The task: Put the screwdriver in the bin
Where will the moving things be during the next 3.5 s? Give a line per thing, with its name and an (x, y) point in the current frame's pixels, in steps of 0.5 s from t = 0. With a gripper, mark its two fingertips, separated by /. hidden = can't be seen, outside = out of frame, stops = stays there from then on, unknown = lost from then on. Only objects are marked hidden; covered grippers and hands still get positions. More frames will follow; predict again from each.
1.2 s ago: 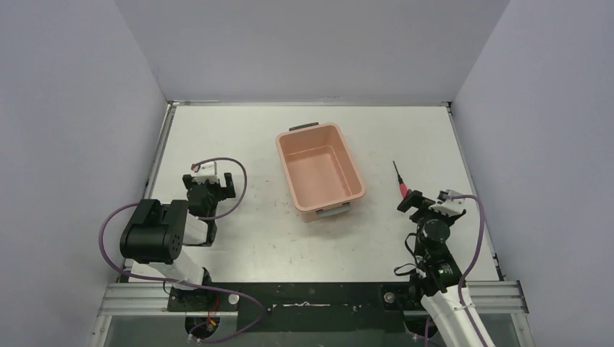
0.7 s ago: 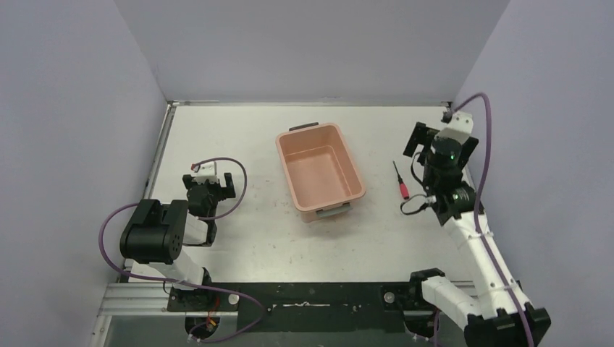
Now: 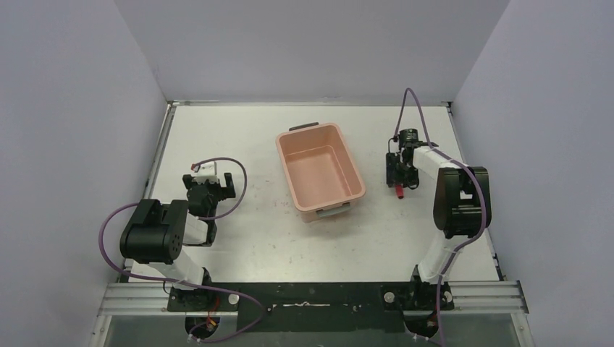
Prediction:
red-handled screwdriver: (397, 180) (377, 154) (356, 128) (322, 176) (319, 186) stops
right gripper: (390, 184)/(413, 184) (375, 164)/(383, 164) (354, 145)/(362, 145) (320, 183)/(329, 181) (309, 193)/(338, 187) (322, 167)/(363, 162) (370, 172)/(416, 175) (395, 195)/(441, 202)

